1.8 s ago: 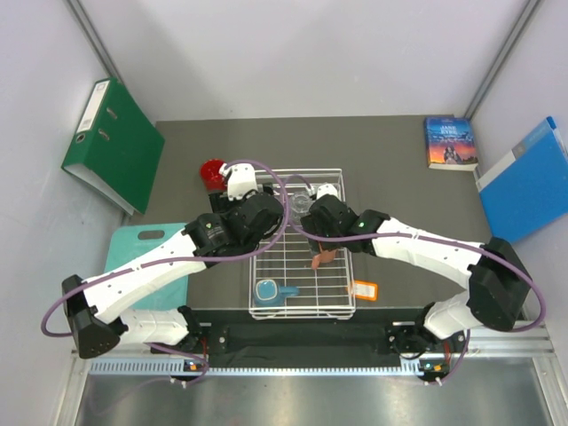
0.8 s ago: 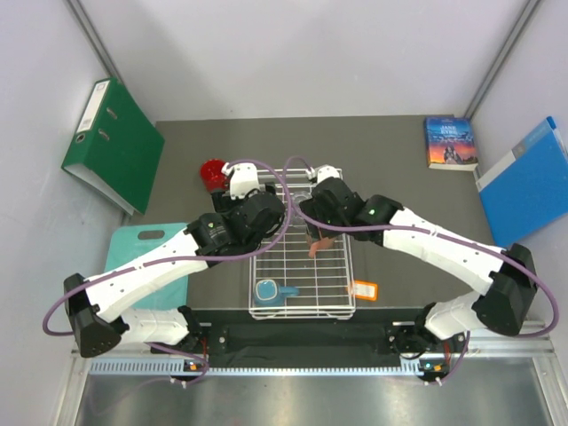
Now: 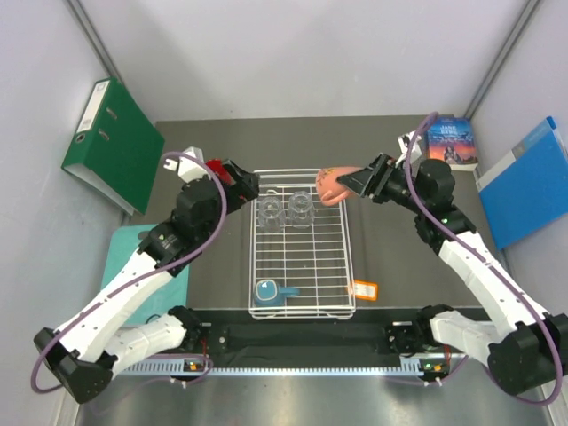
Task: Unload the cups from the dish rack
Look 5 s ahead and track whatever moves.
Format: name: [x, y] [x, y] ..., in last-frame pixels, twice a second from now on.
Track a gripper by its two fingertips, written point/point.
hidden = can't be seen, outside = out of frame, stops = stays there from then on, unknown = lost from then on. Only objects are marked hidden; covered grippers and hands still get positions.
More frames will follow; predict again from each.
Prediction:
salmon pink mug: [335, 184] [330, 173] [328, 173] [319, 180] [313, 181] [312, 182] [306, 179] [256, 163] [195, 179] [183, 194] [190, 197]
robot's left gripper: [231, 189]/[258, 175] [289, 170]/[300, 160] [302, 165]/[306, 157] [309, 166]/[311, 160] [315, 168]/[315, 167] [314, 168]/[315, 167] [311, 166]/[312, 165] [255, 130]/[257, 129] [192, 174]/[196, 173] [190, 186]/[193, 184] [195, 185]/[198, 184]
robot's right gripper: [340, 178]/[352, 181] [336, 167]/[337, 171] [332, 167]/[331, 172] [323, 174]/[322, 178] [318, 180]/[319, 180] [317, 181]/[319, 181] [315, 181]/[322, 183] [337, 166]/[360, 173] [343, 178]/[369, 185] [341, 180]/[367, 186] [339, 182]/[365, 188]

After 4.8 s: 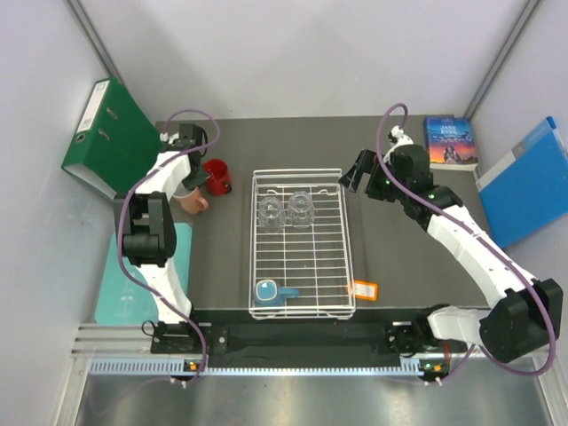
robot's left gripper: [194, 188]/[197, 187] [196, 183]/[199, 181] [181, 185]/[199, 174] [164, 163]/[190, 142] [199, 187]/[229, 171] [197, 198]/[227, 182] [196, 200]/[227, 184] [197, 203]/[227, 188] [197, 207]/[227, 191] stops
robot's right gripper: [340, 181]/[366, 188] [338, 184]/[364, 191] [336, 186]/[362, 192] [318, 209]/[346, 202] [283, 294]/[303, 267] [273, 308]/[291, 279] [257, 306]/[273, 276] [253, 309]/[269, 280] [253, 304]/[270, 280] [257, 300]/[274, 281] [258, 297]/[274, 280]

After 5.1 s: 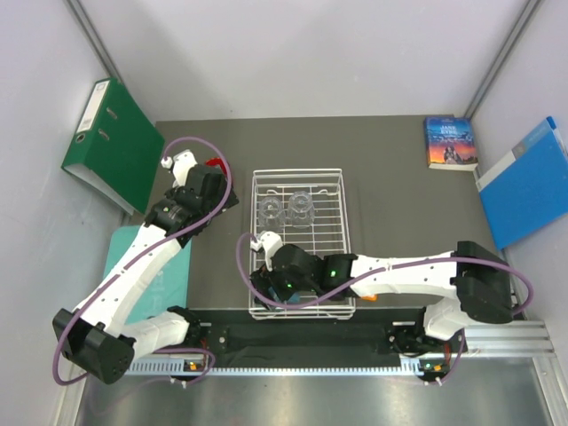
blue flower mug: [276, 292] [286, 286] [290, 281] [291, 279] hidden hidden [332, 196] [334, 172] [325, 171] [321, 170] [315, 170]
robot's left gripper: [199, 210]/[228, 195] [200, 208]/[230, 193] [203, 208]/[233, 192] [204, 207]/[234, 192] [205, 207]/[234, 192] [205, 206]/[234, 191] [218, 203]/[244, 186] [273, 186]/[287, 175] [288, 170]/[296, 165] [309, 174]/[313, 173] [319, 182]/[321, 182]
robot's right gripper: [258, 297]/[274, 280] [271, 285]/[287, 270] [277, 278]/[293, 264] [279, 285]/[300, 266] [286, 285]/[300, 271] [291, 278]/[309, 262] [313, 215]/[336, 209] [336, 164]/[345, 169] [328, 164]/[330, 171] [323, 162]/[324, 169] [313, 165]/[313, 172]

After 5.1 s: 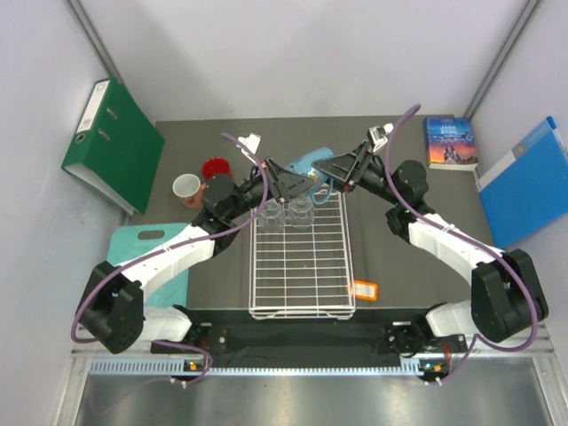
blue flower mug: [313, 170] [312, 172] [311, 182] [305, 185] [256, 181] [222, 188] [211, 197] [211, 200] [210, 204] stops
robot's left gripper: [319, 181]/[321, 181] [319, 181]/[321, 181] [321, 187]/[323, 187] [314, 186]/[319, 185] [271, 174]/[273, 174] [232, 171]/[234, 170] [224, 199]/[227, 199] [232, 208]/[234, 207] [225, 201]/[227, 201] [218, 202]/[226, 199] [207, 182]/[228, 174]
robot's right gripper: [312, 165]/[312, 171] [311, 168]/[313, 174] [310, 178]/[312, 185] [308, 176]/[316, 183] [326, 159]/[346, 166] [333, 177]/[357, 184] [334, 186]/[359, 192] [334, 189]/[360, 195] [335, 196]/[361, 201] stops

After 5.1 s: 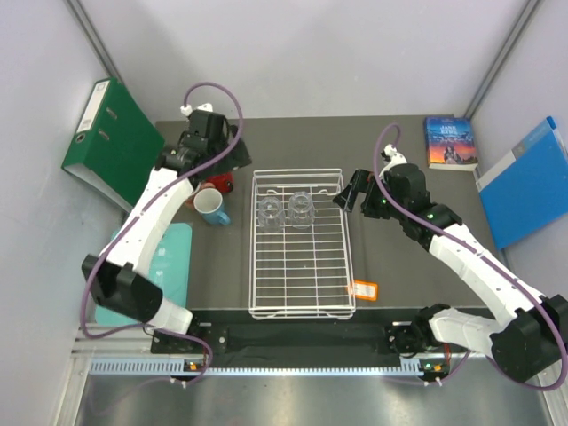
clear glass cup: [271, 213] [271, 213] [271, 213] [271, 206] [281, 184] [307, 171] [324, 169] [340, 175] [368, 167] [397, 194] [395, 188]
robot's left gripper: [216, 171]/[246, 160] [251, 207]/[281, 201] [256, 208]/[286, 203] [260, 207]/[281, 204] [262, 166]/[285, 161] [303, 171]/[311, 161] [319, 168]/[323, 160] [327, 174]/[330, 164] [273, 163]/[285, 144] [255, 184]/[275, 164] [249, 185]/[273, 169]
robot's right gripper: [335, 199]/[361, 204] [337, 202]/[363, 207] [339, 204]/[365, 209] [339, 206]/[365, 211] [341, 203]/[366, 207] [331, 191]/[346, 188] [323, 183]/[334, 180] [323, 181]/[324, 181] [357, 170]/[360, 170] [384, 195]/[387, 196] [381, 192]/[384, 193]

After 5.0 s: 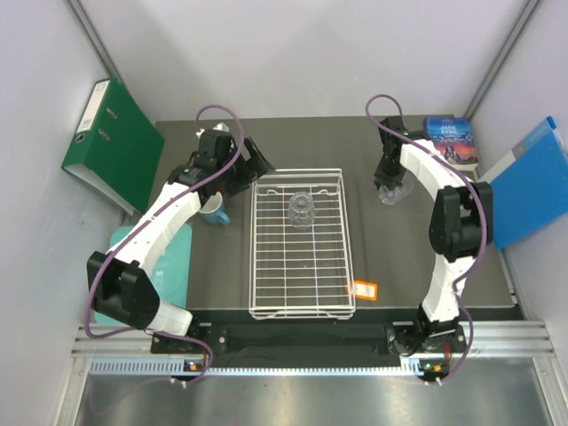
clear glass cup: [301, 209] [301, 209] [301, 209] [301, 209] [301, 209] [301, 209] [301, 208] [311, 188] [332, 168] [344, 173] [346, 175]
robot's left gripper: [249, 185]/[273, 169] [251, 190]/[276, 176] [252, 189]/[278, 175] [274, 189]/[306, 188] [275, 200]/[306, 200] [286, 208]/[316, 209] [289, 209]/[312, 211] [297, 185]/[320, 182] [329, 183]/[339, 173] [342, 184]/[347, 174] [343, 186]/[349, 174]
robot's right gripper: [381, 190]/[384, 191] [380, 197]/[383, 198] [373, 181]/[389, 187] [362, 157]/[391, 166] [358, 180]/[386, 186] [355, 187]/[383, 193] [352, 193]/[380, 199] [354, 197]/[380, 202] [343, 191]/[363, 191] [336, 184]/[347, 183] [336, 183]/[338, 183]

